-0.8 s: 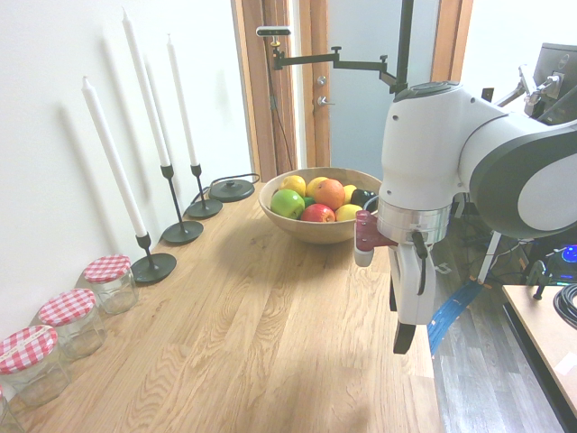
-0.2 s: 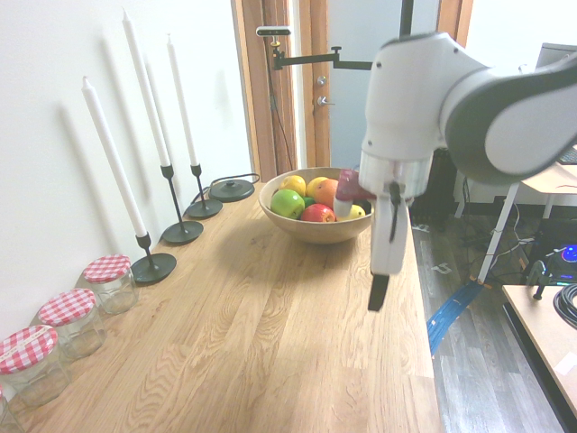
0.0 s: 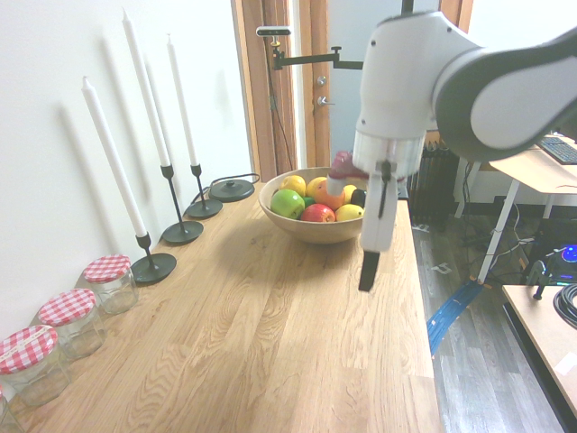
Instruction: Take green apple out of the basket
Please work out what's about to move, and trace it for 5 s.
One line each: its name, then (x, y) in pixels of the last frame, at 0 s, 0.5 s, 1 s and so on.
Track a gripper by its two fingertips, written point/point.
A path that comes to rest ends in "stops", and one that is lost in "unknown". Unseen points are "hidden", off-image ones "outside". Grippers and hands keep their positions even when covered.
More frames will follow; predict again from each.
green apple: (287, 205) (287, 205) (287, 205) (287, 205) (288, 205) (288, 206) (282, 202) (262, 203) (237, 208) (249, 253) (267, 298)
gripper: (367, 254)/(365, 285) (333, 195)/(320, 214) (306, 181)/(284, 193) (305, 180)/(282, 188) (304, 196)/(282, 204) (303, 204)/(281, 213) (297, 203)/(280, 211) (276, 178)/(258, 185) (247, 183)/(232, 196) (257, 259)/(247, 285) (276, 288)/(268, 313)

